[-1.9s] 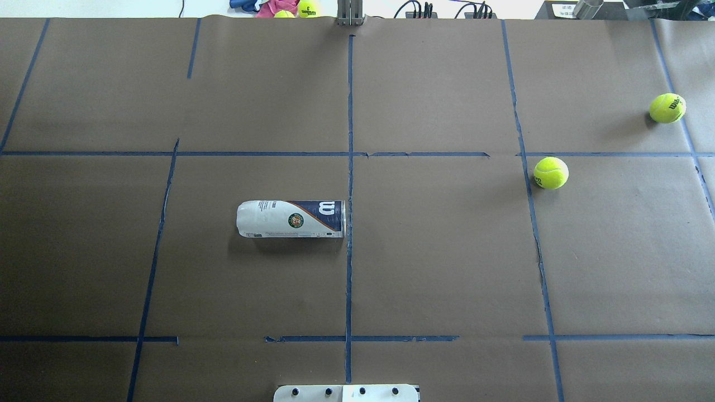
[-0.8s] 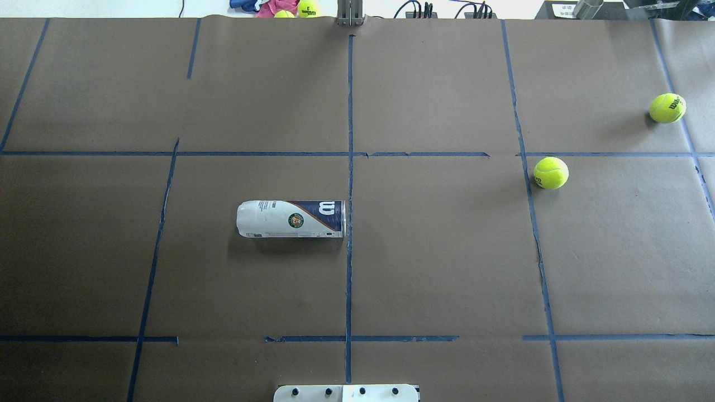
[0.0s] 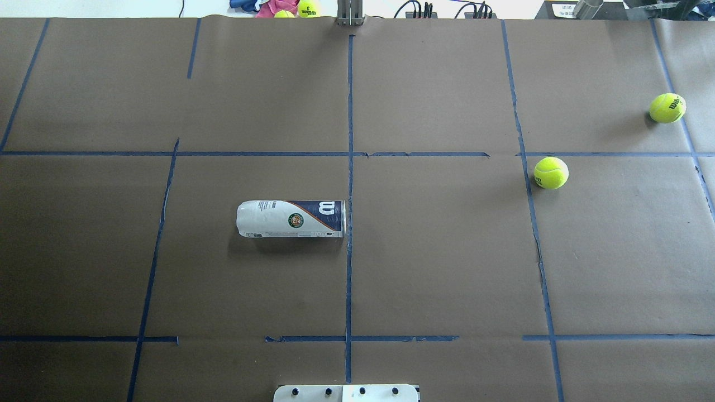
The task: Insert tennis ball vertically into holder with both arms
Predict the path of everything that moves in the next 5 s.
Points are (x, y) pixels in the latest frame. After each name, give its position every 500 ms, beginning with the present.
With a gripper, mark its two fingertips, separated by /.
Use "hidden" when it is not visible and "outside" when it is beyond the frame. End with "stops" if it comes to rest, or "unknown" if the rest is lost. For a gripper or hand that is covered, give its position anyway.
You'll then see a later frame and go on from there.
robot's left gripper: outside outside outside/(16, 140) (120, 131)/(137, 168) (229, 169)/(242, 212) (294, 176)/(302, 221) (325, 177)/(329, 220) (326, 190)/(328, 232) (326, 194)/(328, 235) stops

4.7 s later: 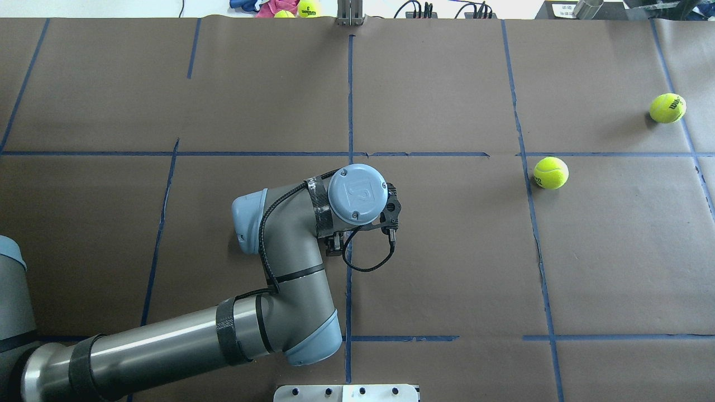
white tennis ball can: hidden hidden hidden hidden hidden (357, 171) (359, 169) (361, 166) (363, 163) (353, 179) (347, 190)
robot's left gripper: (326, 199)/(327, 239) (325, 199)/(326, 240) (323, 201)/(324, 239) (322, 200)/(323, 234) (330, 196)/(331, 226) (364, 157)/(370, 190) (386, 115)/(404, 148) (370, 112)/(397, 140) (362, 133)/(389, 158) (350, 150)/(377, 176) (344, 161)/(370, 187)
robot's right gripper: outside outside outside outside outside outside outside outside (709, 162)/outside (628, 140)/(664, 130) (580, 135)/(620, 129)

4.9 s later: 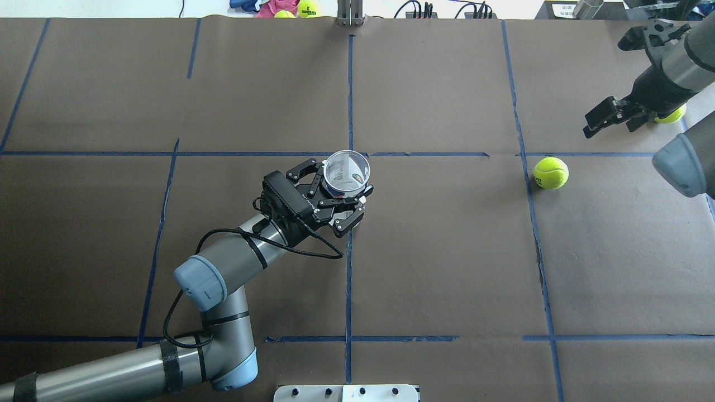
yellow tennis ball: (551, 173) (551, 173) (551, 173) (551, 173) (551, 173) (551, 173) (551, 173) (548, 171) (513, 154) (436, 149) (382, 148)
robot's left gripper: (345, 160)/(370, 185) (347, 161)/(373, 187) (345, 165)/(372, 191) (344, 167)/(372, 194) (342, 165)/(374, 196) stops
robot's right gripper: (587, 135)/(626, 129) (569, 138)/(610, 132) (556, 150)/(597, 141) (541, 162)/(580, 152) (533, 170)/(571, 158) (533, 172)/(570, 159) (533, 177)/(570, 164) (536, 179)/(563, 170) (497, 160)/(525, 153) (413, 149)/(444, 152) (359, 144)/(394, 152)

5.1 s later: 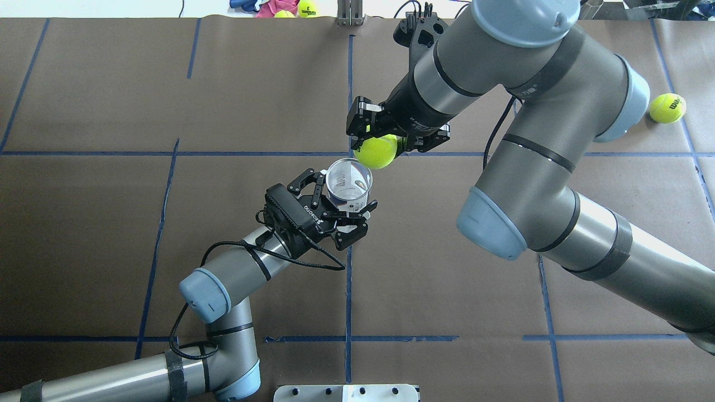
yellow tennis ball: (375, 148) (367, 167) (359, 186) (352, 199) (349, 201) (345, 203) stops
robot's right gripper: (355, 146)/(390, 153) (339, 156)/(375, 163) (331, 164)/(371, 171) (324, 162)/(375, 172) (361, 139)/(410, 149) (465, 112)/(510, 115) (563, 108)/(607, 101) (628, 108)/(669, 96) (648, 114)/(686, 100) (659, 113)/(698, 96) (657, 113)/(695, 96)

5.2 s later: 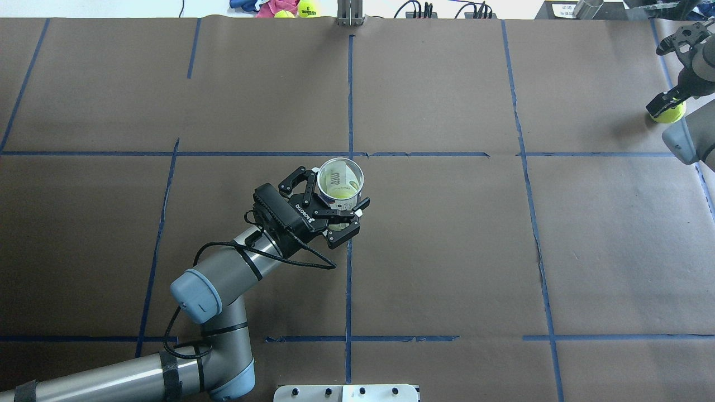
yellow tennis ball with logo: (667, 108) (667, 108) (667, 108) (661, 100) (625, 94) (573, 94) (464, 123) (383, 148) (355, 165) (348, 179) (341, 193)
robot's right gripper: (654, 114)/(692, 97) (649, 118)/(686, 100) (650, 120)/(685, 102) (651, 114)/(676, 101) (623, 96)/(648, 84) (556, 97)/(583, 93) (440, 123)/(472, 129) (357, 143)/(392, 154) (325, 159)/(362, 169) (318, 165)/(354, 174) (312, 163)/(363, 175)

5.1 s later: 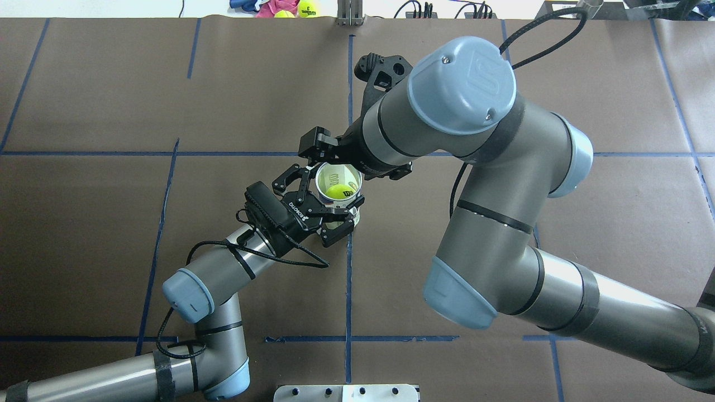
robot's left gripper: (329, 164)/(362, 196) (311, 163)/(345, 196) (293, 147)/(328, 184) (274, 116)/(313, 146) (230, 100)/(270, 118) (171, 71)/(211, 84) (78, 71)/(118, 81) outside/(5, 76) outside outside outside
robot's right gripper: (314, 160)/(365, 173) (374, 121)/(423, 137) (445, 89)/(492, 102) (506, 77)/(550, 80) (574, 58)/(617, 54) (632, 50)/(673, 44) (683, 62)/outside outside outside outside outside

